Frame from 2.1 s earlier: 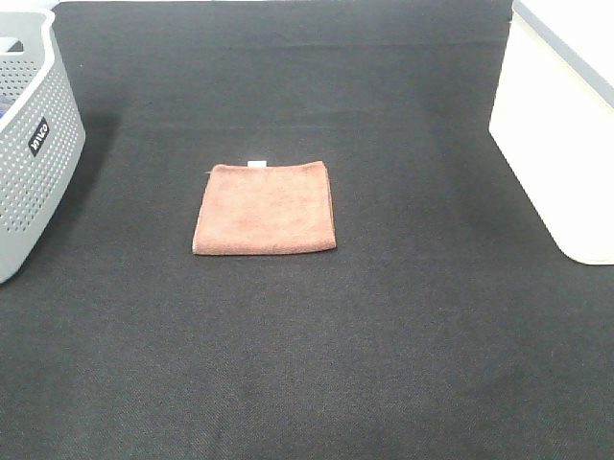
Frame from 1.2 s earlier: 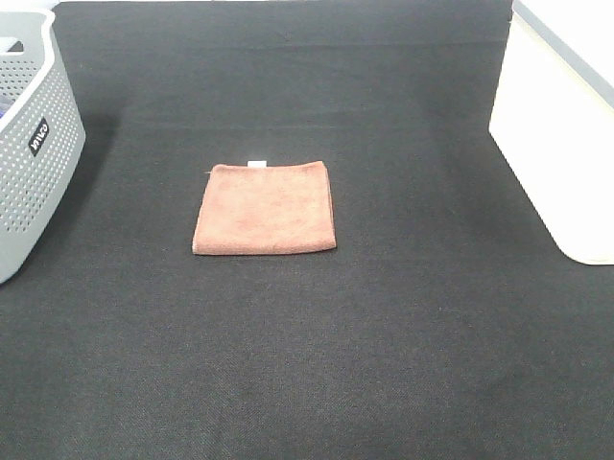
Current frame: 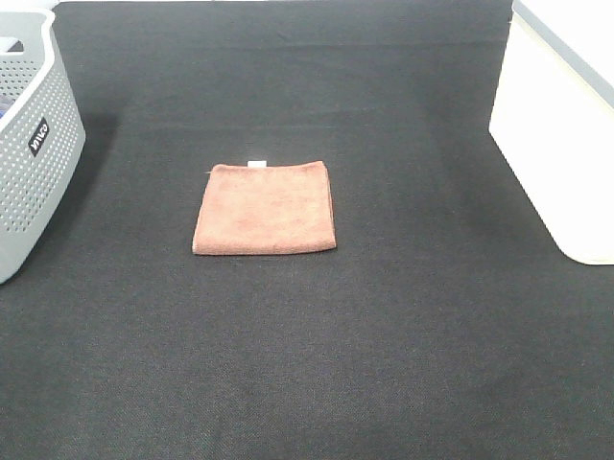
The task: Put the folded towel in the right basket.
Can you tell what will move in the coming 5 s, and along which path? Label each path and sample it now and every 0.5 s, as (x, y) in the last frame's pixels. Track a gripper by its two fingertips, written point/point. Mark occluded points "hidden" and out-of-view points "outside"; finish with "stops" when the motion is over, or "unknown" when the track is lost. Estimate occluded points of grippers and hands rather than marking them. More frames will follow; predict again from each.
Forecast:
black robot gripper: outside outside outside outside outside outside outside (397, 96)/(453, 106) (350, 147)/(398, 164) (319, 177)/(362, 194) (310, 194)/(351, 210)

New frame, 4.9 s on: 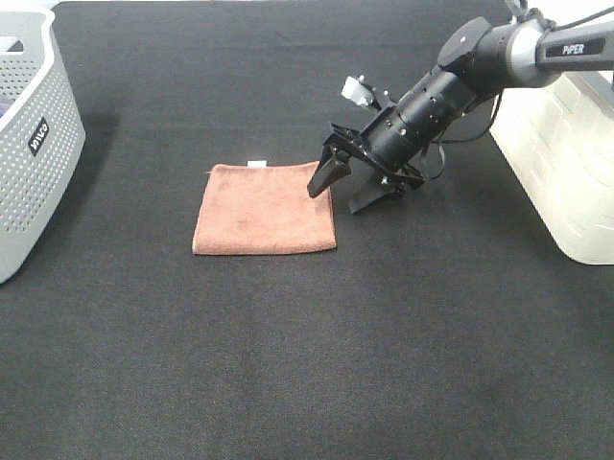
folded orange towel: (266, 209) (266, 209) (266, 209) (266, 209) (265, 209) (264, 209) (293, 184) (375, 96) hidden hidden hidden
black robot gripper: (312, 195)/(352, 211) (303, 193)/(344, 206) (316, 194)/(357, 204) (308, 195)/(346, 207) (299, 202)/(330, 208) (301, 209)/(319, 208) (314, 158)/(320, 156) outside outside outside outside

